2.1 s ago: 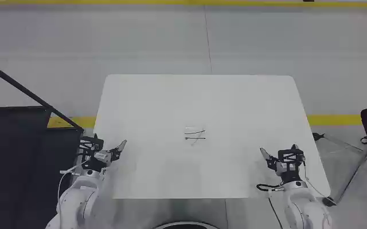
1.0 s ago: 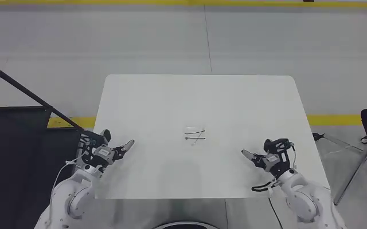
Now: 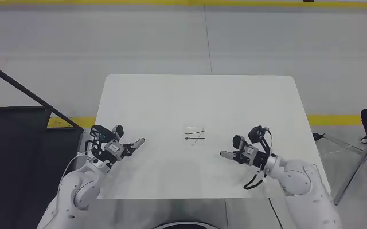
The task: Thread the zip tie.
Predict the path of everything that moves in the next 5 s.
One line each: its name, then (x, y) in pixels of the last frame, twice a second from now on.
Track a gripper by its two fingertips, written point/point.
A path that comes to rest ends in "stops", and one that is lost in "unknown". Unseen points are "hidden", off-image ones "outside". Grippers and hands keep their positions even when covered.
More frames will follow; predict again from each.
black zip tie: (195, 138) (195, 138) (195, 138) (195, 138) (195, 138) (195, 138) (196, 138) (197, 138) (199, 144) (196, 149) (193, 151)
robot's left gripper: (118, 126)/(145, 140) (123, 128)/(147, 143) (125, 129)/(149, 146) (125, 129)/(149, 147) (125, 129)/(149, 147) (125, 129)/(149, 147) (125, 129)/(149, 147) (123, 127)/(147, 143) (134, 122)/(148, 151) (136, 119)/(150, 150) (155, 123)/(165, 157)
robot's right gripper: (221, 154)/(235, 139) (219, 149)/(225, 137) (209, 147)/(217, 138) (203, 140)/(210, 138) (203, 137)/(208, 136) (203, 137)/(205, 137) (203, 137)/(204, 137) (206, 135)/(206, 135) (208, 143)/(208, 143) (205, 147)/(205, 147) (202, 151)/(202, 150)

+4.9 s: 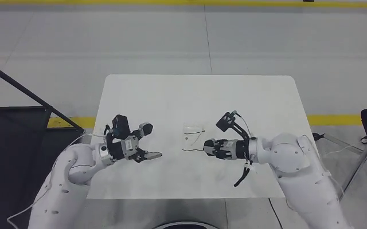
black zip tie: (194, 150) (188, 156) (182, 159) (179, 159) (176, 156) (174, 151) (171, 145) (172, 142) (172, 132) (175, 128) (177, 128)
robot's left gripper: (150, 123)/(161, 156) (169, 129)/(174, 164) (176, 139)/(178, 166) (181, 146)/(182, 164) (183, 150)/(183, 165) (182, 158)/(182, 158) (176, 142)/(176, 142) (175, 140)/(175, 140) (174, 123)/(174, 123) (176, 122)/(176, 122) (179, 121)/(179, 121)
robot's right gripper: (203, 148)/(203, 148) (197, 155)/(198, 154) (192, 154)/(192, 154) (188, 156)/(188, 156) (185, 156)/(185, 156) (184, 156)/(184, 156) (188, 160)/(197, 139) (192, 164)/(201, 137) (186, 155)/(195, 129) (182, 160)/(192, 133) (172, 153)/(181, 132)

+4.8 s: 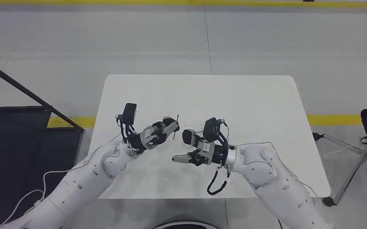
robot's right gripper: (174, 160)/(185, 133) (172, 145)/(178, 132) (172, 140)/(174, 136) (173, 138)/(173, 138) (173, 139)/(173, 139) (172, 140)/(172, 140) (172, 140)/(172, 140) (172, 140)/(172, 140) (179, 144)/(189, 129) (189, 142)/(209, 127) (191, 141)/(217, 129)

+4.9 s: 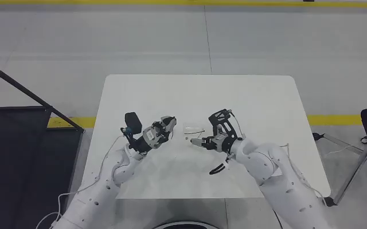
robot's left gripper: (175, 118)/(175, 118) (174, 120)/(175, 120) (174, 120)/(175, 120) (174, 120)/(175, 120) (173, 118)/(173, 118) (174, 118)/(174, 118) (175, 120)/(175, 120) (176, 124)/(177, 124) (176, 124)/(177, 124) (179, 127)/(179, 127) (182, 129)/(182, 129)
robot's right gripper: (191, 141)/(215, 129) (192, 135)/(215, 128) (198, 131)/(208, 129) (203, 127)/(204, 127) (211, 128)/(211, 128) (215, 137)/(215, 137) (210, 137)/(210, 137) (212, 139)/(212, 139) (213, 139)/(213, 139) (209, 138)/(209, 138) (208, 138)/(208, 138)

